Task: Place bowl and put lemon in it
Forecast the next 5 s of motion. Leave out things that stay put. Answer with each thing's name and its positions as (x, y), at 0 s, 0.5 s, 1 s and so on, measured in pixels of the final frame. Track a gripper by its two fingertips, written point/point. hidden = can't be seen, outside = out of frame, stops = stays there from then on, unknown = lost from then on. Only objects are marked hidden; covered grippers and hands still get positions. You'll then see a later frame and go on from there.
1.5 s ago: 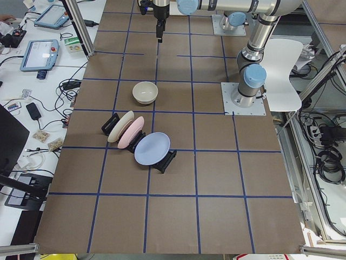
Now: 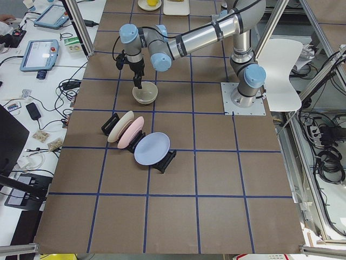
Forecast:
cream bowl: (145, 93) (145, 93) (145, 93) (145, 93) (145, 90) (146, 86) (147, 74) (148, 52) (150, 49) (151, 50) (152, 50)
right gripper: (139, 89)/(137, 86) (137, 103)/(135, 99) (142, 109)/(140, 105) (145, 107)/(143, 103) (145, 103)/(143, 100) (143, 98)/(142, 96) (145, 84)/(144, 83) (149, 61)/(149, 60) (151, 58)/(151, 57) stops

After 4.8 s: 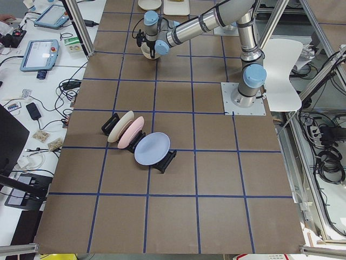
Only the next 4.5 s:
yellow lemon: hidden hidden hidden (152, 41) (153, 49) stops
right gripper: (153, 58)/(153, 57) (151, 59)/(150, 57) (149, 59)/(149, 56) (159, 50)/(159, 46) (163, 46)/(162, 42) (162, 45)/(162, 41) (161, 44)/(161, 40) stops
left gripper: outside outside outside (153, 45)/(153, 40) (153, 53)/(153, 47) outside outside outside outside outside

